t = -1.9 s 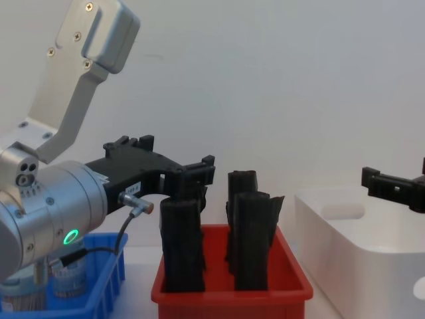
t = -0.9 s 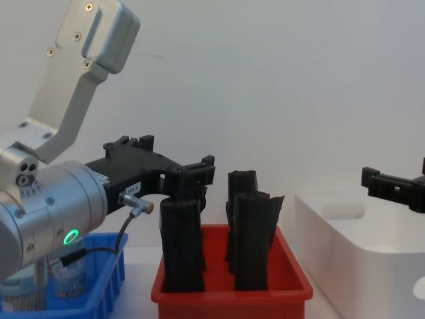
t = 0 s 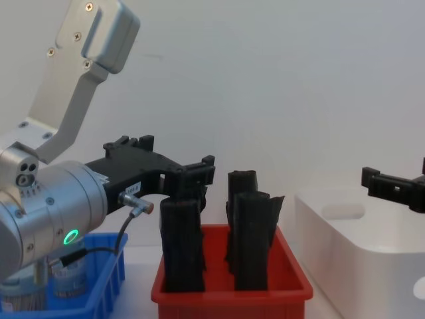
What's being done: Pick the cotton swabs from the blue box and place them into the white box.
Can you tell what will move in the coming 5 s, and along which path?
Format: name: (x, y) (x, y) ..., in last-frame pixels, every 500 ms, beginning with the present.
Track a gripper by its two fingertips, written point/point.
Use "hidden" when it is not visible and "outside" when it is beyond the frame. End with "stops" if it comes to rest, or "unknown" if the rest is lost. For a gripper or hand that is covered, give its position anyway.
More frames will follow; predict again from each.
right gripper: (367, 175)/(424, 164) (367, 175)/(424, 164) (367, 175)/(424, 164) (363, 175)/(422, 164) (354, 175)/(413, 164) (345, 175)/(404, 164) (308, 195)/(366, 182) (271, 214)/(327, 199) (243, 227)/(297, 211) (229, 233)/(279, 214) (219, 234)/(264, 215)

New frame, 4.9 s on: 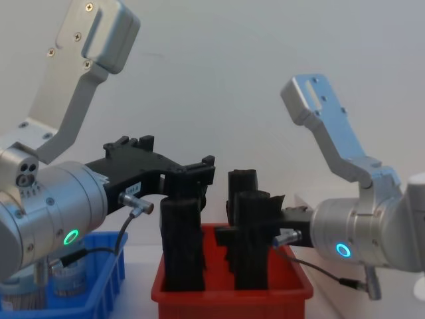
black trash bag roll: (252, 253) (250, 253) (249, 253) (248, 253) (248, 253) (248, 253) (249, 249) (259, 216) (297, 157) (349, 94) (364, 98)
right gripper: (218, 235)/(265, 215) (219, 232)/(262, 216) (222, 229)/(259, 217) (223, 229)/(258, 218) (223, 229)/(258, 218) (223, 229)/(258, 218) (223, 225)/(259, 214) (235, 190)/(272, 180) (274, 129)/(313, 121) (327, 66)/(368, 60) (340, 72)/(380, 64)

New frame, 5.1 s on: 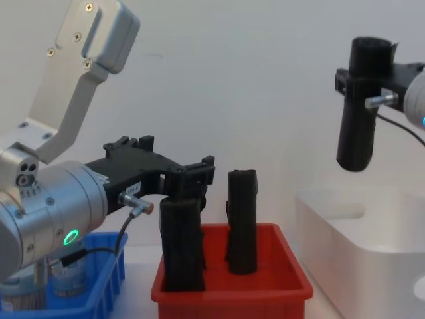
black trash bag roll: (363, 104) (373, 132) (391, 201) (385, 261) (377, 261) stops
left gripper: (147, 142)/(209, 163) (147, 142)/(209, 163) (144, 138)/(205, 160) (118, 130)/(180, 154) (38, 132)/(106, 157) (31, 146)/(100, 168) (34, 185)/(100, 202) (22, 213)/(88, 228) (5, 232)/(72, 245) (0, 247)/(55, 259) (0, 257)/(46, 268)
right gripper: (339, 78)/(379, 69) (345, 109)/(386, 96) (340, 118)/(394, 101) (339, 123)/(398, 103) stops

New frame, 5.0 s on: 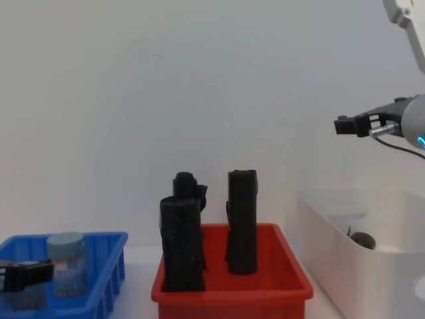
cotton swab jar with blue lid: (23, 296) (22, 296) (21, 295) (20, 295) (15, 294) (15, 294) (28, 271) (45, 206) (62, 140) (89, 109) (113, 103)
left gripper: (0, 257)/(46, 268) (0, 261)/(46, 271) (0, 265)/(46, 274) (0, 269)/(46, 278) (0, 269)/(41, 276) (0, 269)/(41, 276) (9, 241)/(52, 251) (25, 174)/(69, 188) (42, 107)/(85, 124) (70, 75)/(112, 94) (94, 70)/(134, 88)
right gripper: (339, 124)/(398, 104) (339, 124)/(398, 104) (339, 124)/(398, 104) (339, 124)/(398, 104) (339, 124)/(398, 104) (339, 124)/(398, 104) (339, 124)/(398, 104) (316, 117)/(372, 95) (293, 110)/(346, 86) (258, 110)/(306, 83) (209, 125)/(250, 91)

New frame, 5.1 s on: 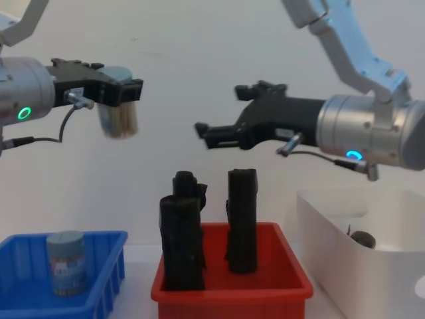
cotton swab jar with blue lid: (117, 102) (143, 98) (146, 105) (120, 98) (105, 91) (87, 90) (84, 106) (97, 107) (108, 110) (114, 118) (117, 116)
left gripper: (98, 69)/(138, 86) (125, 64)/(164, 81) (127, 73)/(168, 92) (99, 68)/(140, 90) (85, 61)/(126, 84) (68, 60)/(108, 82) (62, 77)/(104, 97) (73, 78)/(116, 97) (84, 80)/(126, 99) (90, 88)/(133, 105) (93, 86)/(135, 104)
right gripper: (199, 129)/(239, 92) (132, 159)/(167, 112) (99, 169)/(133, 120) (110, 175)/(143, 127) (122, 176)/(155, 127) (138, 165)/(171, 117) (151, 132)/(188, 86) (145, 130)/(182, 83) (139, 134)/(175, 86) (132, 145)/(166, 96) (126, 161)/(158, 111)

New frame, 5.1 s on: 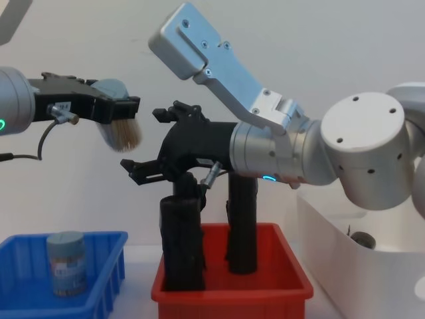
cotton swab jar with blue lid: (117, 115) (122, 124) (126, 122) (131, 118) (131, 119) (133, 116) (147, 111) (170, 104) (193, 97) (243, 93) (305, 101)
left gripper: (93, 85)/(135, 103) (98, 94)/(139, 112) (102, 92)/(144, 110) (107, 88)/(149, 106) (108, 89)/(150, 107) (108, 88)/(151, 107) (107, 88)/(152, 108) (105, 87)/(154, 110) stops
right gripper: (125, 164)/(157, 114) (123, 167)/(154, 118) (123, 167)/(155, 119) (122, 161)/(153, 114) (121, 150)/(149, 107) (123, 142)/(146, 109) (137, 136)/(161, 105) (161, 128)/(186, 99) (185, 121)/(210, 93) (237, 117)/(262, 91) (296, 126)/(323, 104)

